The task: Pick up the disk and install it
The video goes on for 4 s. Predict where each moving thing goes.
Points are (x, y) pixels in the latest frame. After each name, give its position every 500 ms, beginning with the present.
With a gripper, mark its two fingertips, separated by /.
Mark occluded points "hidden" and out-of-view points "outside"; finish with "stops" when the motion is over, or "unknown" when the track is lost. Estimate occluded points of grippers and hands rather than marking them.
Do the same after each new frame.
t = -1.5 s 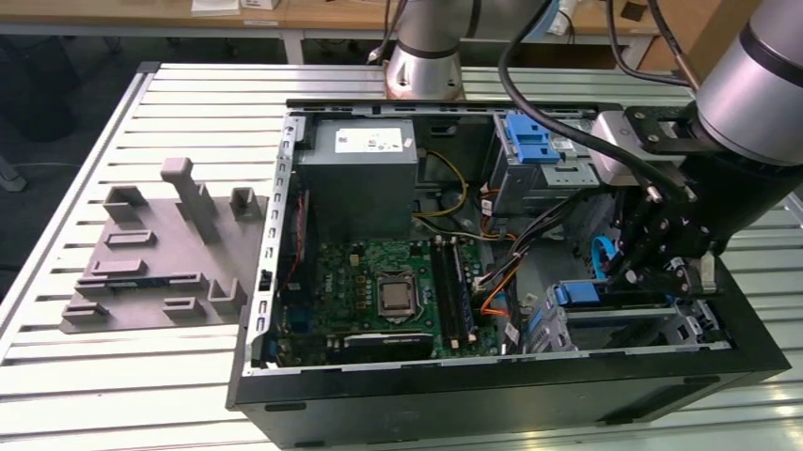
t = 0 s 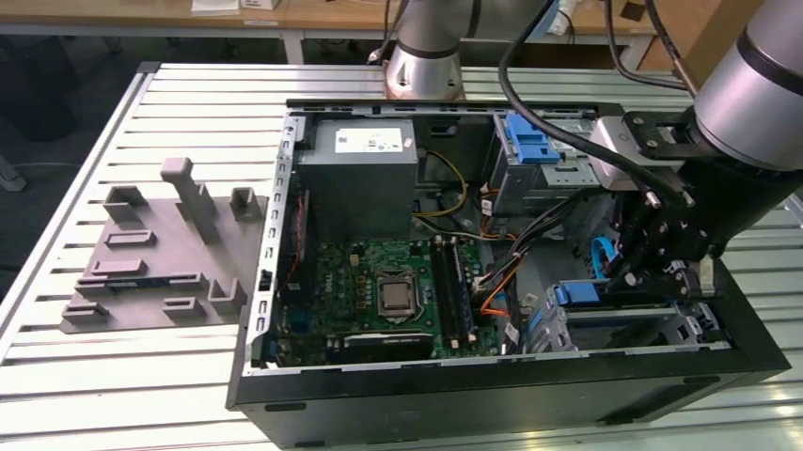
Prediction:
gripper: (616, 277)/(619, 283) (615, 278)/(618, 284) (615, 278)/(618, 284) (615, 278)/(617, 284) (613, 275)/(619, 288) (612, 268)/(622, 293) (616, 264)/(626, 289) (621, 257)/(632, 282) (625, 262)/(630, 273)

